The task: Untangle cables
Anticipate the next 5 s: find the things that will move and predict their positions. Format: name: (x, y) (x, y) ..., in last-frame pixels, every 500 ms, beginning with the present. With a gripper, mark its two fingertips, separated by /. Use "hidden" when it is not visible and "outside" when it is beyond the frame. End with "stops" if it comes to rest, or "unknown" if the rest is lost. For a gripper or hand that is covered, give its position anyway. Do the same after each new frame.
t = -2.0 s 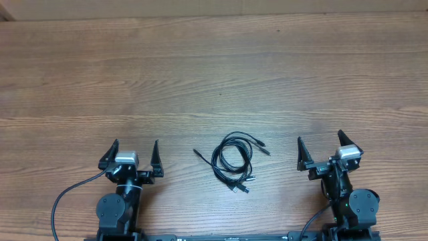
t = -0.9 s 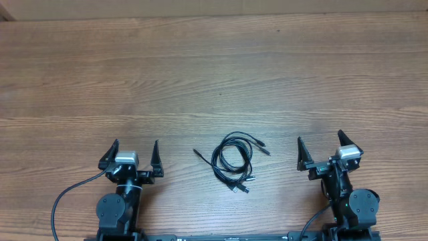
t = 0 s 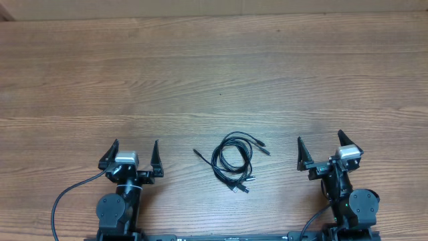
robot's left gripper: (116, 140)/(152, 140) (116, 140)/(152, 140) (116, 140)/(152, 140) (116, 140)/(152, 140) (116, 140)/(152, 140) (116, 140)/(152, 140) (116, 140)/(152, 140) (116, 140)/(152, 140) (116, 141)/(152, 141) (116, 137)/(154, 140) (135, 117)/(170, 129)

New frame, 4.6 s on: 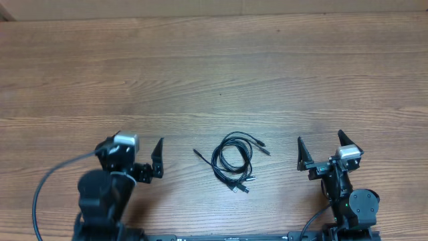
black cable bundle: (233, 161) (233, 161) (233, 161) (233, 161) (233, 161) (233, 161) (233, 161) (233, 161) (233, 161) (237, 148) (244, 115)
robot's left gripper: (120, 133)/(158, 138) (140, 115)/(174, 129) (191, 113)/(217, 137) (212, 115)/(234, 139) (216, 116)/(237, 139) (216, 119)/(235, 142) (220, 125)/(232, 141) (225, 129)/(230, 136) (228, 134)/(228, 135) (232, 125)/(233, 125) (244, 97)/(244, 97)

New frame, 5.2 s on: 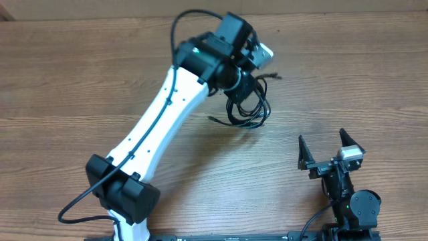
black cable bundle: (247, 102) (244, 86) (261, 78) (257, 78) (257, 78) (257, 77) (254, 76) (253, 76) (252, 76) (249, 77) (243, 78)
robot's left gripper: (245, 86)/(245, 86) (238, 69)/(238, 69) (252, 60)/(252, 60) (250, 60)/(250, 60) (250, 60)/(250, 60) (250, 59)/(250, 59) (247, 58)/(247, 58) (246, 57)/(246, 57) (246, 57)/(246, 57) (242, 60)/(242, 60) (239, 60)/(239, 60)
robot's right gripper: (302, 137)/(339, 130) (304, 139)/(336, 134) (285, 116)/(312, 113) (275, 108)/(295, 109) stops

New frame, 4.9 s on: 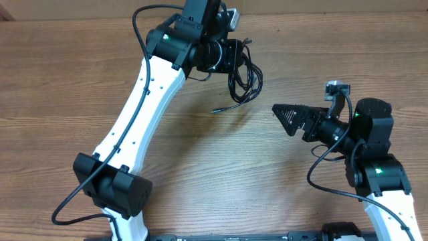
black cable bundle: (244, 78) (240, 79) (237, 79) (236, 80) (236, 80) (246, 72) (256, 64) (264, 61) (270, 60) (276, 60) (281, 59)
robot's left gripper: (239, 60)/(239, 60) (234, 61)/(235, 61) (233, 60)/(233, 60) (232, 62)/(232, 62) (232, 62)/(232, 62) (236, 52)/(236, 52) (246, 42)/(246, 42) (258, 45)/(259, 45) (259, 47)/(259, 47) (266, 53)/(266, 53) (265, 53)/(265, 53)
robot's right gripper: (275, 108)/(295, 109) (275, 108)/(295, 109) (275, 108)/(295, 109) (275, 108)/(295, 109) (278, 100)/(300, 101) (272, 89)/(287, 92) (261, 89)/(275, 90) (269, 81)/(285, 85) (282, 67)/(301, 74) (291, 66)/(302, 70) (300, 72)/(314, 80)

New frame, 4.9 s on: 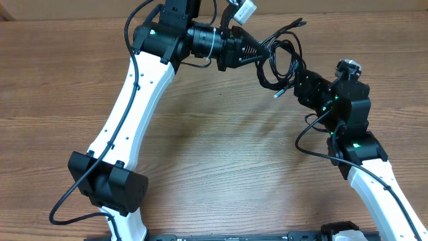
black cable bundle: (281, 60) (282, 59) (278, 58) (251, 58) (251, 56) (258, 55) (267, 64) (270, 71) (273, 78) (276, 85) (279, 94)
robot's left gripper: (266, 53)/(266, 53) (260, 45)/(260, 45) (252, 39)/(252, 39) (246, 36)/(246, 36) (252, 38)/(252, 38) (262, 23)/(262, 23) (275, 31)/(275, 31) (290, 40)/(290, 40) (269, 29)/(275, 30) (242, 41)/(258, 41) (252, 68)/(256, 97)
robot's right gripper: (300, 71)/(313, 78) (304, 79)/(319, 89) (300, 78)/(318, 89) (271, 72)/(294, 74) (256, 88)/(271, 73) (254, 97)/(265, 80) (265, 76)/(280, 68) (270, 72)/(279, 68) (273, 72)/(273, 72) (282, 70)/(282, 70) (288, 80)/(288, 80)

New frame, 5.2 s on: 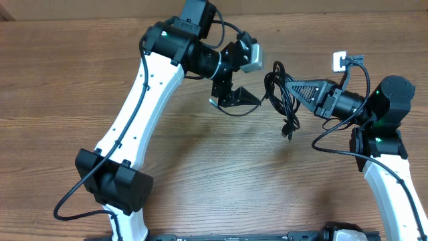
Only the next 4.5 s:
black cable bundle: (280, 98) (281, 100) (280, 105) (281, 108) (282, 107) (281, 104) (266, 98) (250, 88) (234, 74) (227, 75)
robot's left gripper: (259, 69)/(259, 101) (271, 63)/(268, 96) (279, 74)/(275, 96) (278, 84)/(278, 85) (278, 84)/(278, 84) (275, 81)/(275, 81) (253, 63)/(253, 63) (250, 60)/(250, 60) (225, 37)/(225, 37) (215, 36)/(215, 36)
robot's right gripper: (286, 84)/(286, 84) (285, 86)/(285, 86) (285, 87)/(285, 87) (284, 88)/(284, 88) (287, 83)/(287, 83) (287, 81)/(287, 81) (290, 79)/(290, 79) (287, 75)/(290, 75) (287, 77)/(287, 78) (281, 90)/(281, 85)

